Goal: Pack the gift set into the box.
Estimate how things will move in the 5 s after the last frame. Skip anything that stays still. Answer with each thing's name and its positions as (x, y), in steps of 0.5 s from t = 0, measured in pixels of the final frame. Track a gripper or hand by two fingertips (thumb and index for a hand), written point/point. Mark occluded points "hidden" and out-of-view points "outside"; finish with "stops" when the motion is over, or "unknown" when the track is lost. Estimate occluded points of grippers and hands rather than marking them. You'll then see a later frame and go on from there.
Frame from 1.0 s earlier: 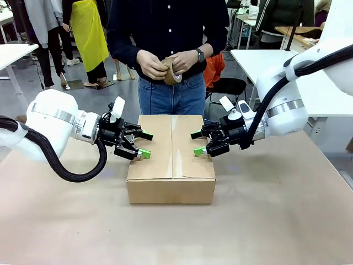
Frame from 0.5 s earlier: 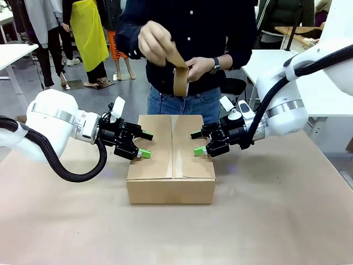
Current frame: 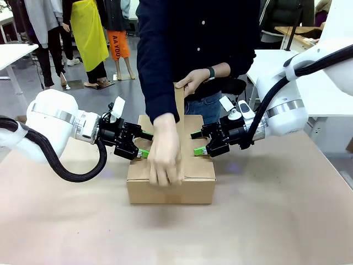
brown packing tape roll: (178, 96) (175, 99) (175, 99) (174, 100) (175, 100) (175, 101) (175, 112) (177, 117) (184, 115) hidden hidden
hand on the left: (180, 172)/(176, 184) (178, 195)/(172, 201) (190, 191)/(175, 194) (197, 174)/(181, 201) (193, 144)/(180, 172) (190, 114)/(179, 143) (189, 108)/(179, 136) (185, 104)/(179, 124) (178, 109)/(180, 113) (173, 93)/(175, 105) outside
hand on the right: (176, 86)/(181, 97) (174, 93)/(180, 102) (174, 93)/(180, 103) (173, 94)/(179, 103) (173, 93)/(179, 102) (173, 91)/(179, 101) (178, 104)/(180, 112) (178, 108)/(182, 115) (181, 113)/(191, 118) (186, 116)/(192, 122) (191, 118)/(199, 126)
robot's left gripper: (150, 156)/(153, 138) (150, 156)/(153, 138) (150, 156)/(153, 138) (150, 156)/(153, 138) (150, 156)/(153, 138) (150, 156)/(153, 139) (150, 156)/(153, 139) (150, 156)/(153, 139) (150, 156)/(153, 138) (150, 156)/(153, 138) (117, 127)/(122, 106)
robot's right gripper: (191, 138)/(194, 152) (191, 138)/(194, 152) (191, 138)/(194, 152) (191, 138)/(194, 152) (191, 138)/(194, 152) (191, 138)/(194, 152) (191, 138)/(194, 152) (191, 138)/(194, 152) (191, 138)/(194, 152) (191, 138)/(194, 152) (213, 114)/(217, 129)

